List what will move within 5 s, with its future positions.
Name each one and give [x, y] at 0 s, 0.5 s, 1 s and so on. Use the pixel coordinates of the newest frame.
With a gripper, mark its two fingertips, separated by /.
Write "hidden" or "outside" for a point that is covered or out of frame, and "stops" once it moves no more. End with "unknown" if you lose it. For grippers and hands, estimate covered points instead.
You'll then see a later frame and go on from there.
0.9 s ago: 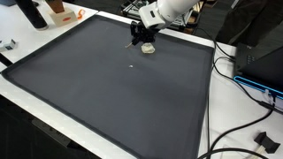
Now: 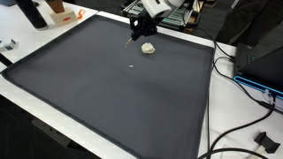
thin wooden stick: [130, 41] [131, 35] [137, 32] [143, 30] [149, 29] [155, 31] [159, 33] [161, 35] [162, 37] [160, 38] [159, 40]
gripper: [132, 37]/[134, 38] [132, 30]/[135, 31] [138, 26]/[141, 27] [145, 23]/[147, 23] [147, 22]/[150, 22] [154, 25]/[156, 25] [158, 28]/[160, 27] [160, 31]/[162, 29] [159, 32]/[161, 31] [158, 34]/[160, 33] [156, 36]/[158, 35]

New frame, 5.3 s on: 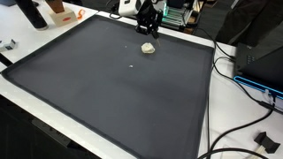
thin wooden stick: [157, 41] [156, 43] [155, 46] [155, 47] [155, 47] [155, 47] [155, 43] [153, 40] [152, 37] [150, 34] [150, 34]
gripper: [154, 37]/[156, 36] [152, 40]/[154, 38] [151, 42]/[154, 40] [152, 43]/[154, 42] [151, 44]/[153, 43] [152, 43]/[154, 42] [152, 38]/[154, 37] [151, 34]/[153, 33] [150, 30]/[152, 29] [149, 28]/[152, 27] [149, 27]/[152, 27]

